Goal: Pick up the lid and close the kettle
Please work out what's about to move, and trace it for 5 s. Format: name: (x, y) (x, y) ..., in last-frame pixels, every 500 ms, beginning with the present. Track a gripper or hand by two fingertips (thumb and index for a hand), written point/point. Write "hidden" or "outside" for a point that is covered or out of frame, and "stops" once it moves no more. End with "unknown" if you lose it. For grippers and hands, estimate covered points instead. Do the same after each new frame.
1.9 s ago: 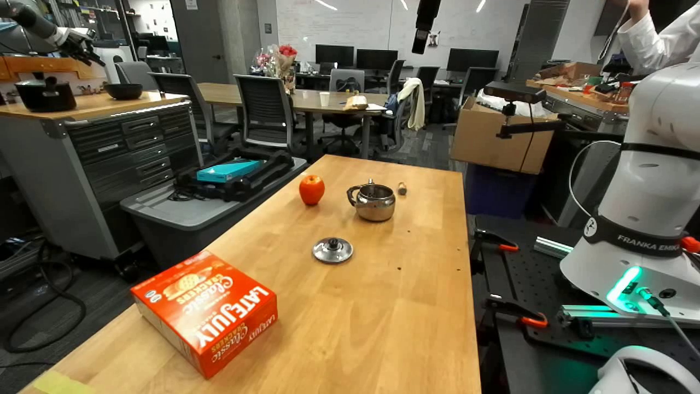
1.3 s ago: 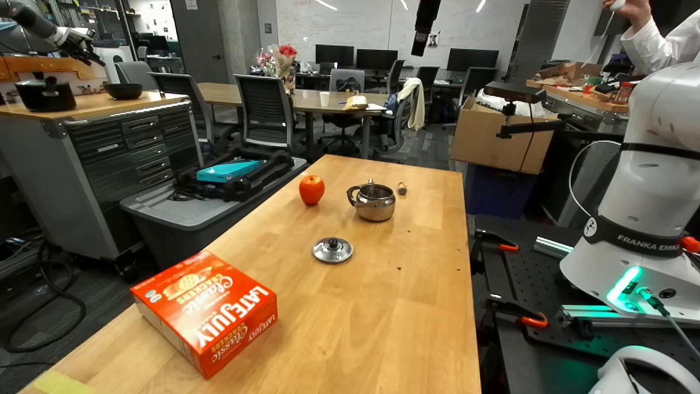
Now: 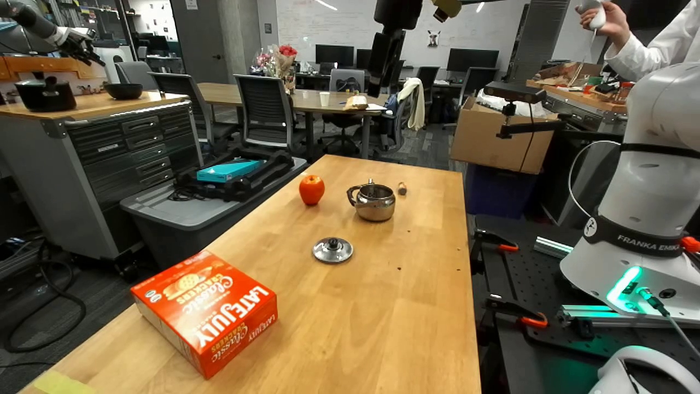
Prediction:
white VR controller: (592, 11) (589, 16) (590, 22) (592, 29) (591, 39) (590, 49) (590, 59) (590, 68) (592, 75) (592, 79) (591, 82)
human hand: (595, 4)/(580, 17) (591, 16)/(574, 29) (589, 24)/(572, 39) (590, 32)/(573, 46) (589, 42)/(571, 56) (587, 53)/(570, 66) (586, 62)/(569, 75) (587, 71)/(570, 85) (590, 78)/(572, 92) (590, 82)/(572, 96) (589, 84)/(571, 99)
gripper: (383, 85)/(373, 95) (373, 108)/(363, 118) (364, 125)/(355, 137) (357, 143)/(349, 158) (348, 161)/(342, 179) (340, 177)/(336, 197) (339, 191)/(335, 213) (339, 199)/(335, 222) (341, 208)/(337, 232) (342, 216)/(340, 241) (341, 222)/(339, 247)

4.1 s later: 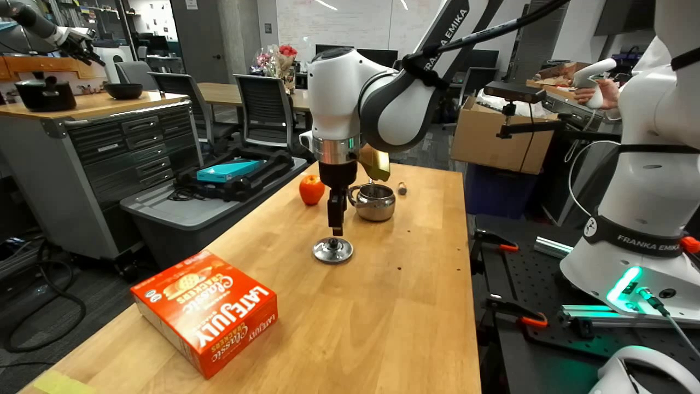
round metal lid: (332, 250) (332, 250) (332, 250) (332, 250) (332, 250) (334, 249) (334, 247) (333, 221) (332, 192) (334, 164) (347, 144)
white VR controller: (593, 77) (592, 80) (591, 83) (589, 85) (589, 87) (588, 87) (596, 63) (595, 50) (593, 38) (591, 30) (586, 39)
human hand: (591, 80)/(572, 94) (590, 83)/(572, 97) (588, 85)/(571, 99) (587, 88)/(571, 102) (587, 90)/(570, 104) (587, 89)/(571, 103) (594, 66)/(576, 80) (594, 52)/(576, 66) (592, 40)/(576, 53) (589, 33)/(574, 45) (585, 43)/(571, 54)
gripper: (342, 210)/(338, 234) (342, 218)/(340, 243) (340, 223)/(338, 249) (336, 226)/(334, 251) (335, 234)/(334, 249) (336, 238)/(335, 246) (336, 236)/(335, 244) (329, 221)/(328, 229) (327, 189)/(325, 196) (339, 153)/(336, 159) (353, 137)/(349, 140)

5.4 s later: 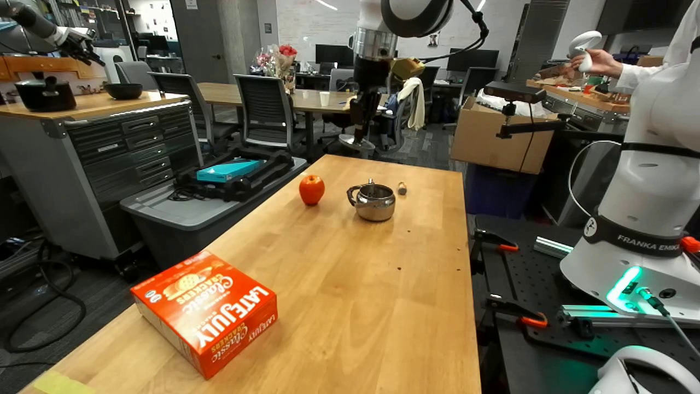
round metal lid: (357, 141) (364, 149) (371, 157) (372, 167) (374, 173) (377, 179) (378, 186) stops
white VR controller: (584, 47) (582, 61) (580, 73) (579, 79) (581, 86) (583, 92) (583, 91) (587, 82) (594, 72) (601, 66) (599, 72)
human hand: (583, 49)/(570, 60) (581, 63)/(567, 73) (579, 75)/(565, 85) (579, 82)/(565, 91) (581, 87)/(568, 98) (583, 93)/(570, 104) (583, 92)/(571, 104) (587, 83)/(572, 94) (594, 74)/(579, 85) (600, 68)/(585, 80) (598, 73)/(582, 86)
gripper: (363, 134)/(359, 138) (373, 136)/(369, 139) (377, 151)/(372, 154) (377, 160)/(373, 163) (378, 167)/(374, 170) (381, 171)/(377, 175) (385, 179)/(381, 183) (382, 180)/(379, 184) stops

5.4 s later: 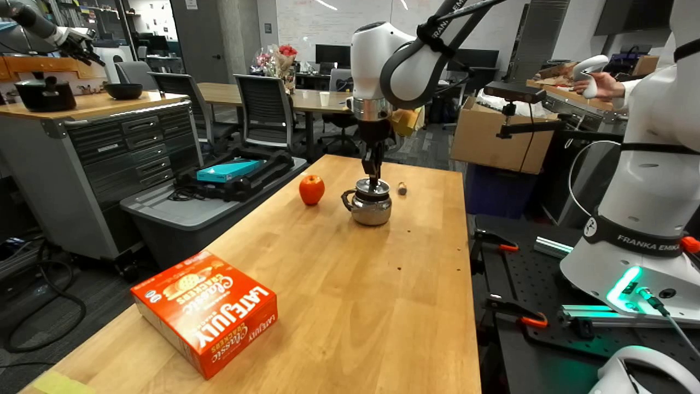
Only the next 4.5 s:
white VR controller: (590, 72) (586, 80) (580, 81) (587, 80) (595, 78) (598, 79) (597, 80) (598, 74) (612, 41) (632, 18)
human hand: (588, 74)/(573, 85) (586, 81)/(571, 92) (580, 83)/(565, 93) (587, 82)/(573, 92) (594, 80)/(580, 91) (597, 81)/(583, 92) (597, 82)/(583, 93) (597, 75)/(582, 87) (610, 42)/(588, 49) (631, 17)/(606, 22)
gripper: (376, 178)/(374, 183) (374, 178)/(372, 183) (374, 180)/(372, 185) (370, 178)/(368, 183) (372, 181)/(370, 186) (376, 184)/(373, 189) (377, 184)/(375, 189) (380, 180)/(374, 192) (376, 165)/(369, 182) (379, 145)/(374, 163)

